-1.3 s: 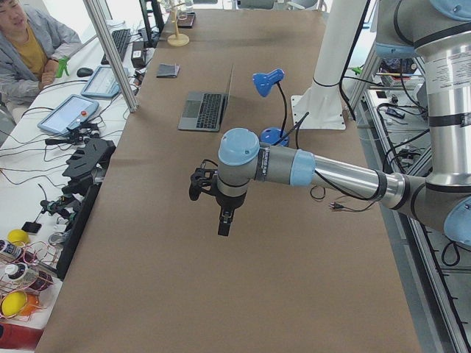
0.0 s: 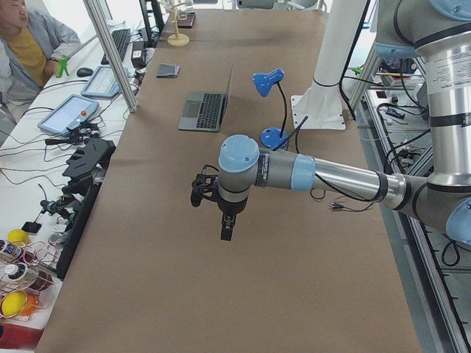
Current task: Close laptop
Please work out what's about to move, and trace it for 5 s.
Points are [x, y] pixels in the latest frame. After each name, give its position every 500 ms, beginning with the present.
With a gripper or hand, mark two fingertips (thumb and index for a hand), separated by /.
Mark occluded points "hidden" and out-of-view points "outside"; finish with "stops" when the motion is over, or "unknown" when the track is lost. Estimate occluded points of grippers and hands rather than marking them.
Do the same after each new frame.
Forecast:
human hand on the left: outside outside outside outside outside outside outside outside [29, 49]/[29, 44] [42, 62]/[44, 62] [52, 73]/[56, 76]
robot's left gripper: [226, 236]/[231, 210] [230, 234]/[234, 208] [230, 233]/[234, 206] [229, 199]/[230, 183] [231, 146]/[231, 146] [239, 112]/[239, 112] [240, 105]/[240, 105] [238, 102]/[238, 102] [235, 99]/[235, 99] [234, 98]/[234, 98] [227, 96]/[227, 96]
robot's right gripper: [240, 6]/[237, 1] [240, 6]/[237, 1] [240, 5]/[237, 0] [237, 4]/[236, 2] [239, 10]/[239, 10] [246, 30]/[246, 30] [255, 52]/[255, 52] [253, 63]/[253, 63] [248, 65]/[248, 65] [246, 68]/[246, 68] [243, 68]/[243, 68]

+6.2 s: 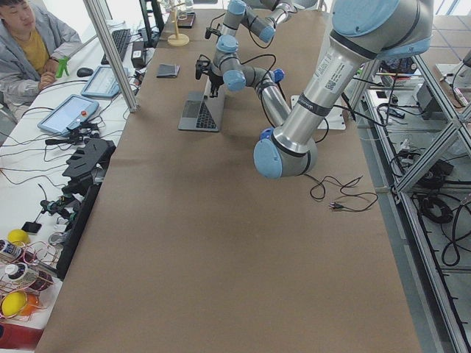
robot's left gripper: [212, 97]/[212, 97] [203, 100]/[203, 100] [196, 108]/[196, 108] [192, 117]/[192, 117] [191, 119]/[191, 119] [191, 116]/[191, 116] [197, 124]/[197, 118] [210, 166]/[213, 150] [231, 231]/[237, 207] [246, 262]/[249, 236] [241, 258]/[243, 231]
robot's right gripper: [215, 73]/[215, 73] [205, 78]/[205, 78] [199, 86]/[199, 86] [198, 93]/[198, 93] [198, 97]/[198, 97] [197, 90]/[197, 90] [203, 46]/[203, 46] [224, 20]/[224, 20] [235, 10]/[234, 7] [237, 6]/outside [236, 5]/outside

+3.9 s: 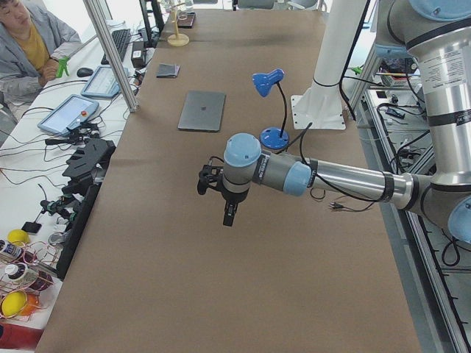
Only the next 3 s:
robot's left gripper: [228, 222]/[233, 198] [244, 261]/[248, 234] [244, 259]/[246, 232] [223, 250]/[225, 224] [221, 247]/[224, 221] stops
robot's right gripper: [234, 12]/[234, 9] [237, 6]/outside stops

